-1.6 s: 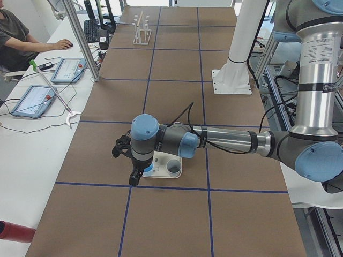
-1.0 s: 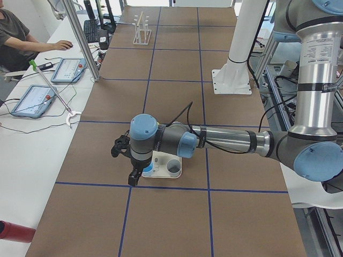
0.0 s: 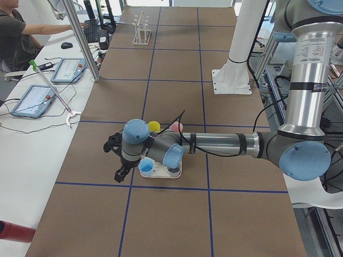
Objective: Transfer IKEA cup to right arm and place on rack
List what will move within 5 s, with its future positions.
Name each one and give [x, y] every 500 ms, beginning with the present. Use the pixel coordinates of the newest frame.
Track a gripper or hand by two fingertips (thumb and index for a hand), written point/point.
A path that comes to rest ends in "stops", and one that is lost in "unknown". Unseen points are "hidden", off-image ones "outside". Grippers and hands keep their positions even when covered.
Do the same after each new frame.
light blue cup: [146, 168] [146, 168] [146, 168] [146, 168] hidden hidden [145, 168] [128, 157] [110, 147] [97, 131] [104, 95]
person's hand: [83, 26]/[88, 25] [75, 33]/[80, 31] [68, 39]/[73, 38] [65, 42]/[70, 43] [68, 43]/[73, 46] [68, 43]/[73, 46] [68, 43]/[73, 46] outside outside outside outside
robot's left gripper: [123, 179]/[135, 163] [131, 177]/[141, 162] [141, 176]/[149, 161] [142, 181]/[149, 167] [143, 179]/[148, 170] [144, 176]/[148, 169] [146, 172]/[146, 172] [134, 167]/[134, 167] [109, 156]/[109, 156] [95, 133]/[95, 133] [103, 98]/[103, 97]
robot's right gripper: [162, 3]/outside [161, 4]/[159, 1] [159, 4]/[157, 1] [158, 4]/[157, 1] [158, 4]/[156, 1] [158, 4]/[156, 1] [158, 4]/[156, 1] [157, 3]/[155, 0] [154, 3]/outside [146, 2]/outside [139, 8]/[142, 7]

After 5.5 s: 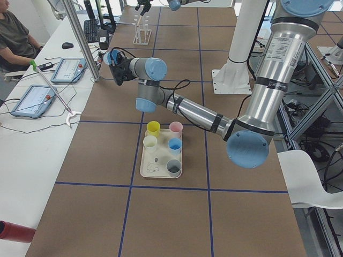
light blue cup: [111, 58] [121, 47] [131, 37] [135, 32] [138, 30] [141, 28] [144, 27] [146, 28] stops
robot's left gripper: [115, 68]/[115, 68] [130, 52]/[130, 52] [139, 40]/[139, 40] [140, 36]/[140, 36] [145, 34]/[144, 34] [147, 32]/[147, 32] [149, 32]/[149, 31] [153, 32]/[153, 31] [154, 31]/[154, 31] [155, 32]/[154, 31] [160, 34]/[152, 27]
robot's right gripper: [136, 12]/[141, 17] [138, 16]/[143, 24] [141, 17]/[145, 28] [143, 17]/[147, 30] [144, 20]/[148, 32] [145, 21]/[148, 33] [145, 22]/[148, 34] [145, 22]/[148, 34] [145, 23]/[148, 35] [144, 25]/[147, 34] [143, 25]/[146, 33]

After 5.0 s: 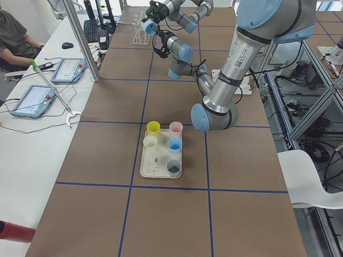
light blue cup: [148, 27] [140, 16] [132, 5] [137, 3] [141, 1] [146, 2] [148, 4] [148, 6] [148, 8] stops
robot's left gripper: [160, 34]/[152, 27] [161, 33]/[152, 25] [160, 34]/[153, 23] [158, 36]/[155, 23] [155, 41]/[155, 25] [155, 43]/[155, 27] [155, 45]/[155, 30] [156, 45]/[155, 31] stops
robot's right gripper: [143, 25]/[146, 34] [135, 16]/[138, 25] [128, 2]/[130, 9] [130, 1]/[133, 2] outside [145, 4]/outside [146, 12]/[147, 7] [146, 13]/[147, 8] [145, 13]/[145, 8] stops

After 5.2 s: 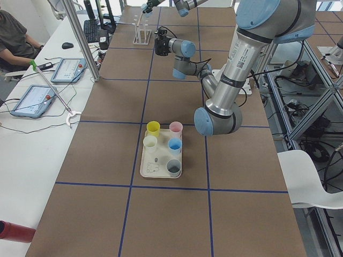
light blue cup: [146, 10] [146, 11] [147, 13] [147, 17] [148, 21] [148, 21] [148, 21] [148, 21] [148, 21] [148, 21] hidden
robot's left gripper: [157, 48]/[156, 34] [157, 49]/[156, 34] [158, 49]/[157, 34] [158, 49]/[157, 35] [158, 49]/[157, 34] [160, 48]/[159, 34] [164, 50]/[164, 35] [159, 62]/[162, 47] [149, 82]/[155, 70] [144, 107]/[153, 97] [139, 135]/[149, 124]
robot's right gripper: [143, 15]/[144, 9] [144, 16]/[144, 10] [144, 17]/[145, 11] [144, 17]/[145, 12] [145, 17]/[146, 10] [146, 16]/[146, 10] [151, 13]/[151, 10] [149, 11]/[150, 12] [146, 10]/[149, 15] [142, 17]/[145, 22] [141, 26]/[144, 31]

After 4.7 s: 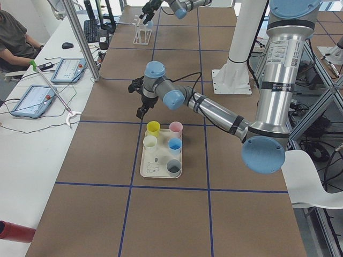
cream cup: [151, 144] [151, 144] [151, 144] [151, 144] [151, 144] [151, 144] [149, 141] [147, 138] [144, 133] [133, 116] [122, 100]
robot's left gripper: [142, 117]/[152, 106] [138, 142]/[149, 132] [136, 151]/[147, 140] [137, 154]/[147, 143] [138, 155]/[148, 144] [143, 153]/[153, 142] [145, 153]/[153, 143] [149, 145]/[149, 145] [141, 138]/[141, 137] [122, 128]/[123, 128] [110, 106]/[110, 105]
robot's right gripper: [141, 20]/[144, 25] [142, 29]/[145, 33] [142, 30]/[145, 35] [143, 31]/[146, 35] [143, 31]/[146, 35] [143, 30]/[146, 35] [143, 30]/[146, 34] stops

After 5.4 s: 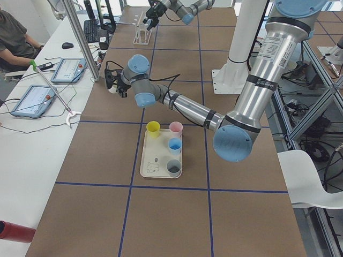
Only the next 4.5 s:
cream cup: [114, 87] [122, 73] [131, 59] [140, 44] [144, 40] [148, 37] [152, 34] [155, 33] [154, 34] [152, 34]
robot's left gripper: [120, 89]/[120, 88] [134, 69]/[133, 69] [142, 57]/[142, 57] [145, 48]/[145, 48] [149, 42]/[149, 42] [154, 40]/[154, 40] [157, 37]/[157, 37] [159, 37]/[159, 36] [162, 39]/[158, 35] [165, 40]/[157, 32]
robot's right gripper: [144, 25]/[148, 32] [146, 24]/[150, 33] [148, 25]/[152, 35] [150, 27]/[154, 38] [150, 28]/[154, 39] [150, 29]/[154, 39] [150, 28]/[154, 39] [149, 29]/[153, 39] [148, 31]/[151, 39] [146, 30]/[149, 37]

